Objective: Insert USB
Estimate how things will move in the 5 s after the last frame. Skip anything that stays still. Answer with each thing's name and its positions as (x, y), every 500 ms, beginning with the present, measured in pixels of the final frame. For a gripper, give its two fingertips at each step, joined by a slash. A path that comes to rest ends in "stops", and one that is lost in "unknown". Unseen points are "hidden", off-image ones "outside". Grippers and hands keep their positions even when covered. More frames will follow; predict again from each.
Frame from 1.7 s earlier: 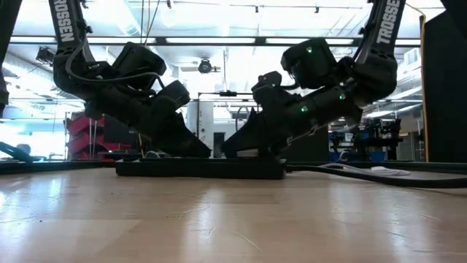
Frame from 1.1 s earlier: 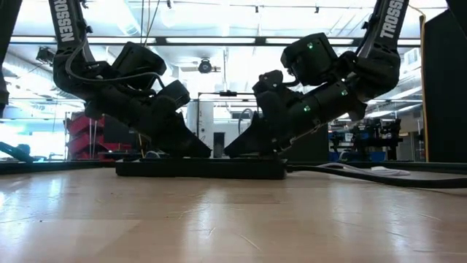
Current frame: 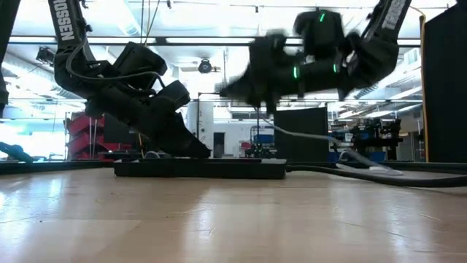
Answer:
white USB charger: (248, 89) (247, 113) (249, 122) (248, 120) (248, 119) (248, 119) (248, 122) (250, 124) (253, 129) (277, 142) (300, 164)
white USB cable: (325, 137) (322, 148) (321, 150) (321, 150) (321, 149) (321, 149) (321, 151) (321, 151) (320, 145) (319, 147) (318, 150)
robot's left gripper: (201, 170)/(201, 169) (202, 156)/(201, 153) (213, 125)/(212, 120) (231, 108)/(229, 99) (248, 105)/(247, 96) (251, 106)/(251, 97) (252, 104)/(252, 104) (253, 101)/(253, 101) (254, 86)/(254, 86) (249, 86)/(249, 86) (247, 97)/(247, 97)
robot's right gripper: (215, 90)/(219, 95) (220, 118)/(223, 122) (224, 127)/(226, 131) (221, 119)/(223, 123) (222, 123)/(224, 126) (222, 123)/(224, 126) (223, 125)/(225, 128) (226, 133)/(229, 137) (230, 140)/(232, 143) (254, 142)/(252, 153) (272, 146)/(262, 171)

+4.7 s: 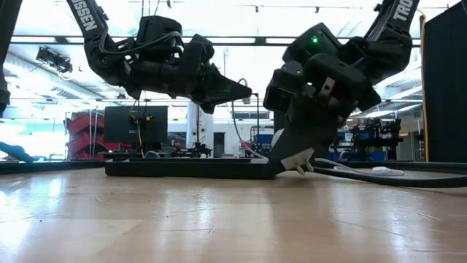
white USB charger: (293, 153) (304, 171) stops
white USB cable: (318, 148) (317, 152) (305, 162) (304, 164) stops
robot's left gripper: (249, 91)/(249, 91) (246, 102)/(246, 102) (226, 138)/(227, 138) (216, 147)/(221, 143) (211, 97)/(213, 92) (154, 30)/(153, 29) (132, 33)/(132, 33) (133, 35)/(133, 35) (133, 50)/(133, 50) (120, 45)/(120, 45) (123, 46)/(123, 46)
robot's right gripper: (269, 161)/(266, 171) (268, 136)/(256, 165) (260, 136)/(253, 159) (257, 136)/(250, 155) (251, 65)/(244, 82) (307, 37)/(304, 45) (360, 18)/(359, 21) (387, 9)/(387, 9) (371, 33)/(371, 33) (363, 73)/(363, 73) (363, 72)/(363, 72)

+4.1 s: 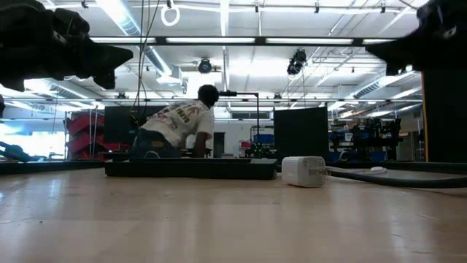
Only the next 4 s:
robot's left gripper: (131, 53)/(131, 53) (122, 46)/(122, 46) stops
robot's right gripper: (368, 46)/(368, 46) (363, 73)/(363, 73) stops

